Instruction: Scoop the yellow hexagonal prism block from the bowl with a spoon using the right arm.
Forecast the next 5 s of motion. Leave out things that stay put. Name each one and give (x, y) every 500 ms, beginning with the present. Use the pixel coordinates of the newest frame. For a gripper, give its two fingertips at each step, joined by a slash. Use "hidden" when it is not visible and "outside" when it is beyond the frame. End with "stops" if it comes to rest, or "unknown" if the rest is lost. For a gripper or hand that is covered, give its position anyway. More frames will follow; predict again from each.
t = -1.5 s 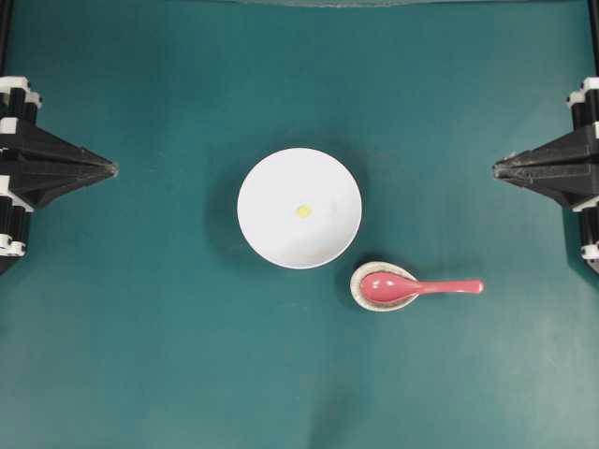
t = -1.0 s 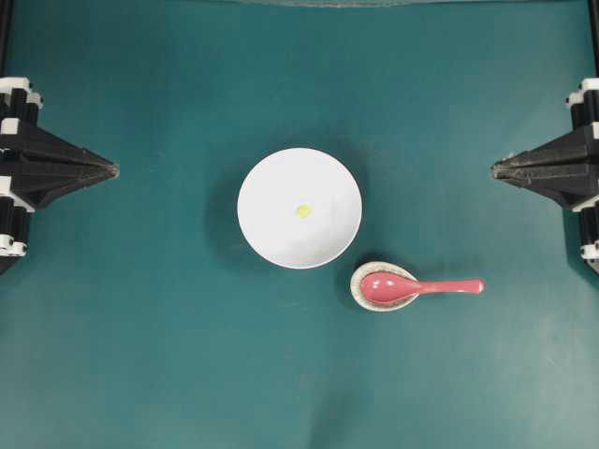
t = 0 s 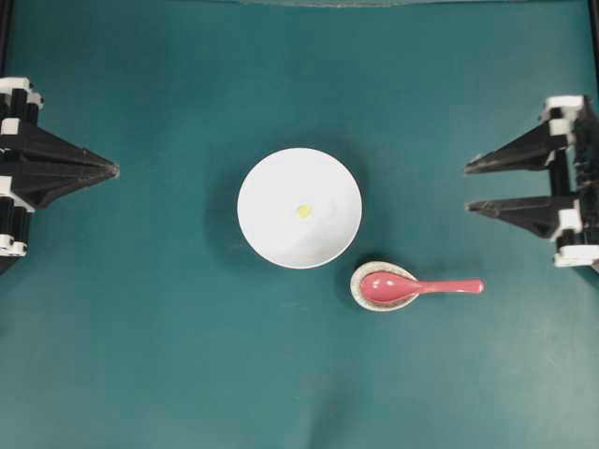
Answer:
robot's right gripper: (478, 220)/(472, 155) (442, 265)/(435, 207) (437, 291)/(430, 237) (440, 304)/(435, 252) (437, 304)/(434, 253) (439, 308)/(435, 258) (438, 308)/(435, 258) (437, 309)/(434, 259) (436, 311)/(432, 261) (435, 306)/(432, 266) (429, 302)/(427, 270)

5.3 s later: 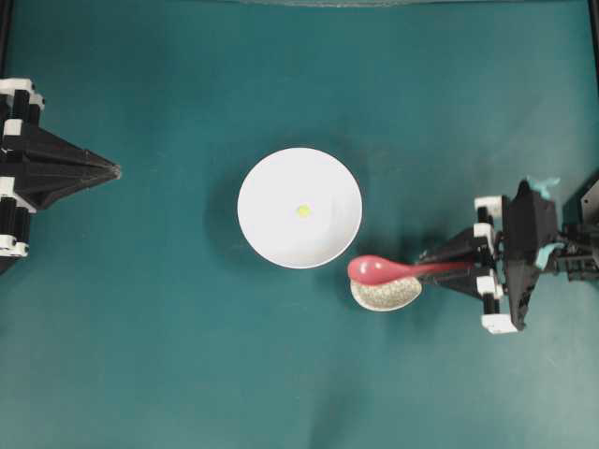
red soup spoon: (402, 269) (391, 239) (373, 215) (351, 210) (345, 202) (344, 206) (335, 213) (324, 211) (313, 208) (304, 202) (297, 198)
yellow hexagonal prism block: (303, 211) (303, 211) (303, 211) (303, 211) (303, 211) (303, 211) (301, 210) (292, 206) (280, 201) (271, 196) (264, 195)
robot's left gripper: (107, 154)/(107, 164) (108, 154)/(107, 164) (107, 154)/(107, 164) (112, 158)/(111, 168) (114, 159)/(113, 169) stops
robot's right gripper: (425, 286)/(424, 254) (418, 249)/(419, 216) (402, 220)/(404, 187) (373, 221)/(377, 189) (361, 217)/(367, 187) (360, 216)/(367, 186) (348, 226)/(355, 196) (331, 225)/(338, 196) (319, 219)/(326, 189) (312, 212)/(319, 181) (305, 207)/(312, 176)

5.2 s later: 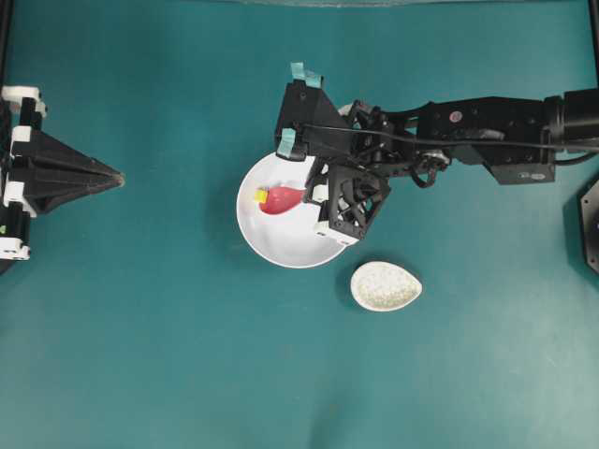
red soup spoon: (294, 198) (294, 199) (293, 198) (292, 197) (291, 196) (292, 199) (293, 202) (291, 204) (300, 197) (311, 187) (323, 177)
yellow hexagonal prism block: (260, 195) (259, 196) (255, 196) (250, 194) (248, 194) (248, 197) (250, 200) (255, 204) (263, 197) (271, 187) (279, 177)
robot's right gripper: (302, 205)/(309, 175) (302, 207)/(309, 177) (300, 207)/(307, 177) (301, 207)/(308, 176) (301, 207)/(308, 176) (305, 213)/(311, 181) (302, 215)/(308, 184) (300, 216)/(306, 185) (310, 218)/(316, 187) (321, 208)/(326, 176) (344, 193)/(349, 158)

